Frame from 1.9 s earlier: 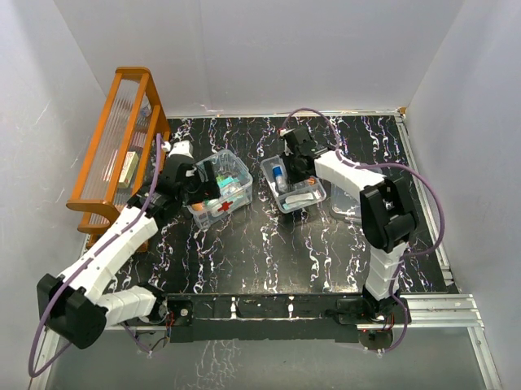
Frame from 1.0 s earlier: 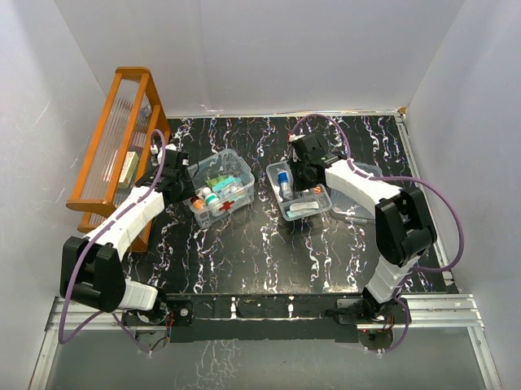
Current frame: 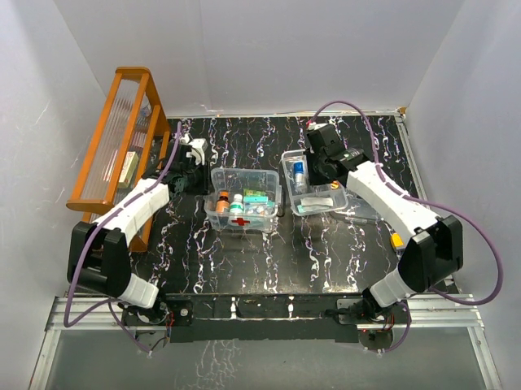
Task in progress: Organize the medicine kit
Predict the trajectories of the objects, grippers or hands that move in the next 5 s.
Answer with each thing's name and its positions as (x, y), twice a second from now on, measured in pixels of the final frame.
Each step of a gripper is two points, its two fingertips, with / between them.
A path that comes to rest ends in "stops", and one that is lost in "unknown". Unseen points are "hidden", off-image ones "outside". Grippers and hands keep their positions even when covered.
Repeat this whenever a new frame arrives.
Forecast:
clear insert tray with medical supplies: (314, 182) (312, 183) (298, 166) (277, 171) (255, 185) (252, 189) stops
robot's left gripper: (207, 190)/(214, 190) (211, 188)/(228, 188) (197, 171)/(221, 167) (182, 170)/(208, 165) (172, 174)/(199, 167) (166, 177)/(193, 169) (168, 179)/(195, 170) stops
robot's right gripper: (311, 181)/(315, 180) (308, 181)/(312, 180) (294, 159)/(298, 157) (275, 172)/(278, 170) (253, 183)/(255, 180) (250, 189)/(251, 186) (250, 193)/(251, 189) (249, 195)/(249, 192) (247, 195)/(247, 192) (247, 195)/(249, 188) (246, 187)/(251, 175)

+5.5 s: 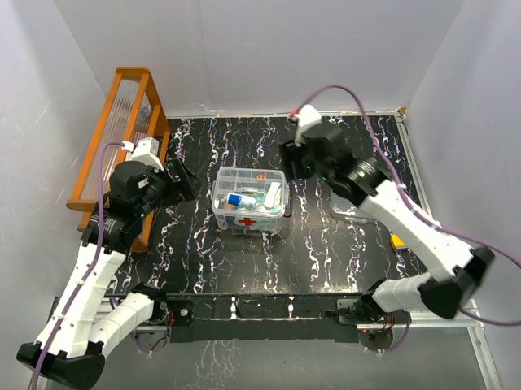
clear lid with black handle: (357, 193) (357, 193) (357, 193) (356, 192) (354, 191) (339, 192) (335, 193) (334, 193) (334, 186) (321, 175) (287, 170)
robot's left gripper: (177, 186)/(203, 180) (188, 191)/(211, 188) (192, 188)/(214, 185) (196, 182)/(218, 178) (196, 178)/(218, 175) (195, 179)/(217, 176) (196, 180)/(218, 176) (196, 183)/(219, 179) (194, 189)/(217, 183) (195, 192)/(217, 183) (197, 193)/(218, 184)
robot's right gripper: (282, 165)/(300, 158) (362, 185)/(383, 193) (365, 186)/(385, 198) (369, 177)/(389, 190) (367, 184)/(383, 194) (351, 190)/(368, 201) (345, 192)/(362, 201) (344, 192)/(357, 199) (348, 189)/(361, 197) (345, 172)/(358, 181) (299, 172)/(311, 183)

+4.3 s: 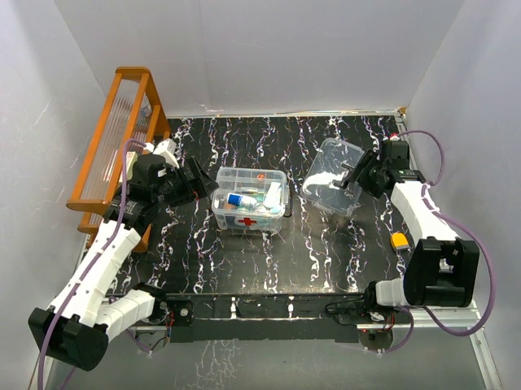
clear lid with black handle: (335, 177) (301, 172) (273, 167) (262, 165) (259, 164) (260, 170) (259, 172) (256, 177) (254, 182) (252, 182) (247, 185)
robot's left gripper: (194, 192)/(217, 184) (194, 192)/(216, 183) (212, 193)/(226, 186) (236, 187)/(248, 184) (246, 182)/(249, 180) (251, 163)/(254, 162) (244, 163)/(246, 161) (241, 167)/(243, 165) (238, 171)/(240, 169) (232, 172)/(235, 169) (227, 177)/(230, 173)
robot's right gripper: (348, 178)/(361, 187) (317, 172)/(329, 181) (284, 175)/(293, 187) (275, 175)/(282, 189) (271, 172)/(278, 187) (294, 151)/(309, 171) (300, 156)/(318, 166) (284, 181)/(299, 189) (285, 186)/(302, 195) (276, 187)/(291, 198) (274, 192)/(288, 204)

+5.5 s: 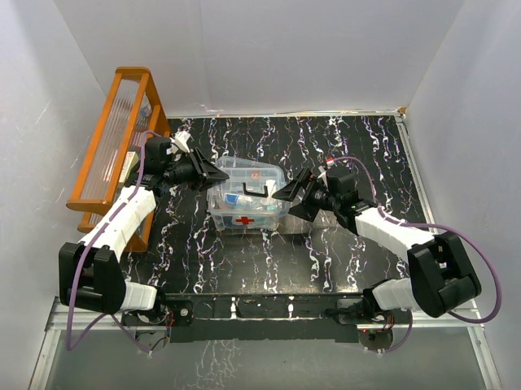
robot's left gripper: (224, 180)/(227, 176) (223, 180)/(226, 177) (224, 184)/(227, 180) (220, 185)/(224, 181) (211, 185)/(215, 182) (209, 183)/(214, 178) (198, 181)/(209, 173) (199, 193)/(214, 181) (199, 195)/(210, 187) stops
robot's right gripper: (274, 195)/(287, 210) (273, 198)/(283, 213) (281, 197)/(291, 208) (279, 199)/(290, 209) (274, 196)/(286, 205) (278, 189)/(291, 197) (279, 195)/(291, 201) (277, 195)/(284, 199) (276, 194)/(284, 198) (281, 196)/(289, 200) (279, 195)/(285, 198)

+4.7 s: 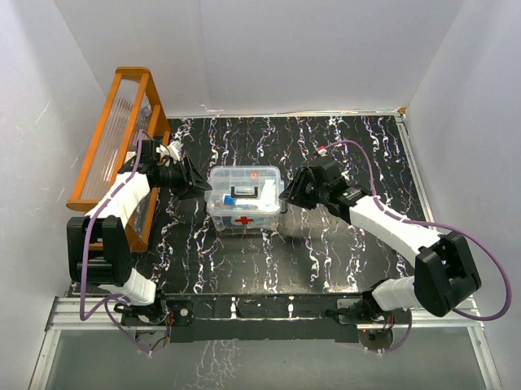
robot's left gripper: (202, 194)/(210, 188) (203, 194)/(209, 189) (191, 172)/(206, 164) (225, 179)/(248, 182) (223, 190)/(252, 199) (223, 193)/(252, 201) (223, 193)/(253, 201) (223, 194)/(252, 202) (221, 193)/(250, 200) stops
robot's right gripper: (281, 196)/(288, 199) (277, 193)/(285, 197) (276, 182)/(292, 187) (295, 175)/(313, 185) (294, 181)/(311, 192) (288, 185)/(302, 197) (279, 185)/(292, 198) (273, 188)/(284, 199) (274, 189)/(284, 198) (277, 188)/(288, 195) (277, 187)/(288, 192)

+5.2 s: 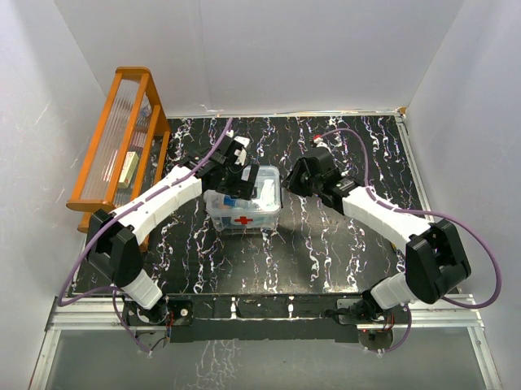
clear first-aid box with red cross: (243, 199) (243, 199) (243, 199) (243, 199) (243, 199) (243, 199) (246, 200) (263, 204) stops
clear insert tray with medical supplies: (243, 191) (243, 191) (243, 191) (243, 191) (243, 191) (243, 191) (246, 192) (263, 196) stops
clear lid with black handle: (243, 189) (243, 189) (243, 189) (243, 189) (243, 189) (243, 189) (246, 190) (263, 195) stops
robot's left gripper: (220, 190)/(249, 198) (220, 189)/(248, 196) (220, 186)/(248, 189) (184, 179)/(210, 168) (188, 192)/(205, 175) (194, 196)/(212, 180) (212, 197)/(223, 190) (228, 202)/(238, 197) (213, 201)/(232, 189) (213, 204)/(233, 190) (223, 204)/(239, 189)
robot's right gripper: (281, 185)/(284, 186) (281, 186)/(288, 188) (276, 180)/(295, 183) (236, 177)/(258, 173) (226, 196)/(248, 187) (228, 195)/(249, 187) (237, 194)/(257, 187) (250, 200)/(271, 192) (240, 208)/(262, 197) stops

